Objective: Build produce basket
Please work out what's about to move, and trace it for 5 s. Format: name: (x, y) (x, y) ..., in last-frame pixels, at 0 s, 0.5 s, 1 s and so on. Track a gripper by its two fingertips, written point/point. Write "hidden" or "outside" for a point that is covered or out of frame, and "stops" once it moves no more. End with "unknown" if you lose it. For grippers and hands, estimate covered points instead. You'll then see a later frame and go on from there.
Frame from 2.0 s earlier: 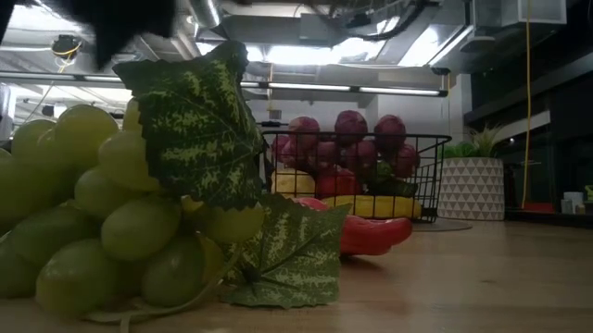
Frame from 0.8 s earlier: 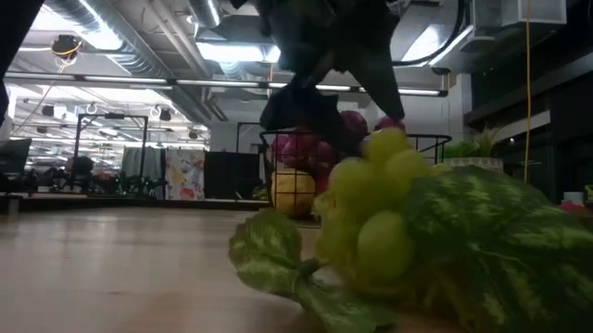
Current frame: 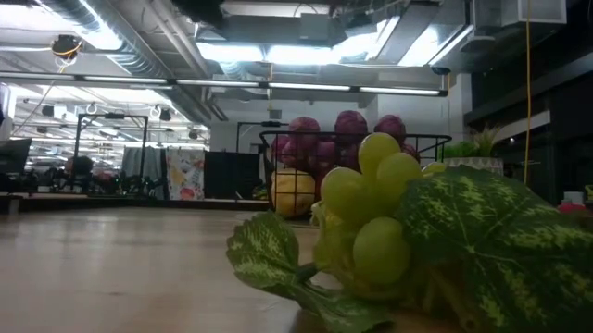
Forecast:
green grape bunch with leaves: (424, 240) (424, 240) (424, 240) (424, 240) (423, 240) (421, 240) (416, 216) (372, 130) hidden hidden hidden
robot's left gripper: (227, 26)/outside (186, 72)/(172, 54) (165, 109)/(151, 92) (161, 112)/(147, 93) stops
robot's right gripper: outside outside outside (571, 23)/(543, 42) (491, 58)/(435, 74) (455, 173)/(379, 169) (444, 282)/(357, 269) (395, 146)/(391, 145) outside (394, 26)/(394, 26) (399, 62)/(399, 63)

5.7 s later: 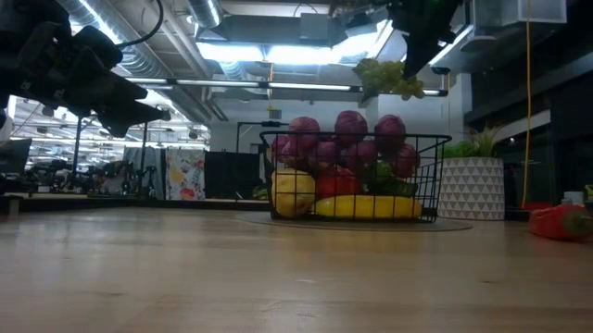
long red pepper: (563, 223) (563, 223) (563, 223) (563, 223) (563, 223) (563, 223) (569, 228) (574, 235) (574, 234) (572, 233) (564, 235)
robot's right gripper: (407, 86)/(409, 86) (404, 85)/(410, 86) (457, 87)/(460, 93) (530, 105)/(526, 110) (558, 179)/(558, 177) (539, 216)/(548, 212) (469, 180)/(461, 195) outside/(578, 225) outside outside outside

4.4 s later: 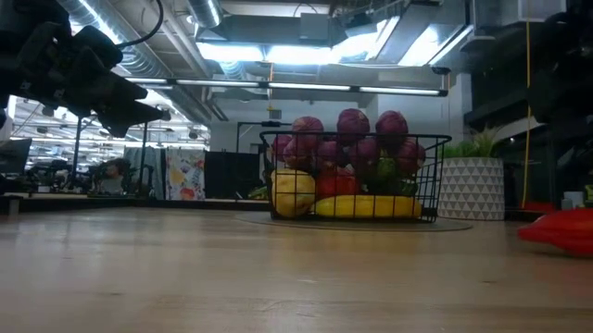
long red pepper: (574, 232) (565, 235) (558, 235) (526, 162) (470, 93) (423, 27) (406, 13) (407, 23) (400, 40) (391, 42) (386, 50)
robot's right gripper: outside outside outside (572, 179)/(572, 179) (498, 104)/(498, 104) (452, 40)/(452, 40) (428, 16)/(428, 16) (428, 25)/(428, 25) (415, 42)/(415, 42) (406, 42)/(406, 42) (401, 52)/(401, 52)

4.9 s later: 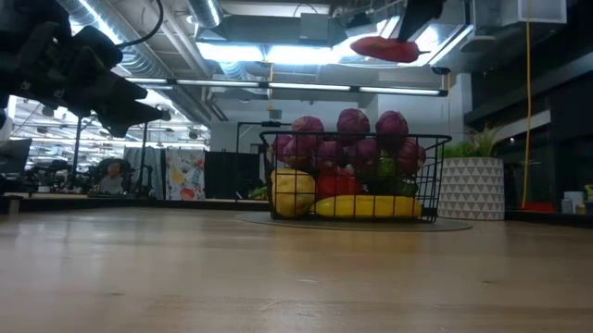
long red pepper: (386, 49) (384, 54) (384, 54) (386, 62) (391, 92) (395, 122) (398, 145) stops
robot's right gripper: (402, 49)/(402, 49) (399, 55)/(399, 55) (399, 55)/(399, 55) (398, 54)/(399, 55) (379, 66)/(382, 69) (419, 80)/(419, 82) (388, 73)/(390, 76) (377, 69)/(380, 72) (377, 69)/(380, 72) (375, 82)/(378, 84) (397, 46)/(399, 50)

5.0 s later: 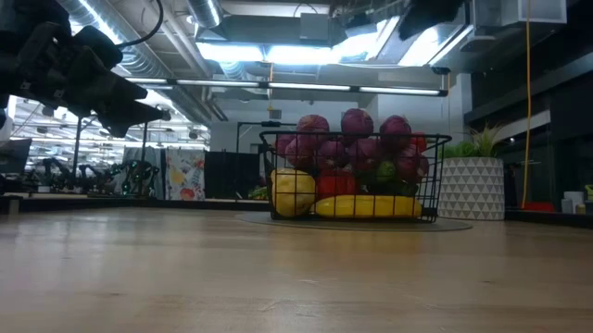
robot's right gripper: (397, 46)/(399, 50) (431, 77)/(435, 81) (427, 107)/(430, 112) (450, 94)/(449, 100) (470, 94)/(465, 101) (477, 74)/(469, 81) (491, 72)/(476, 81) (484, 90)/(470, 97) stops

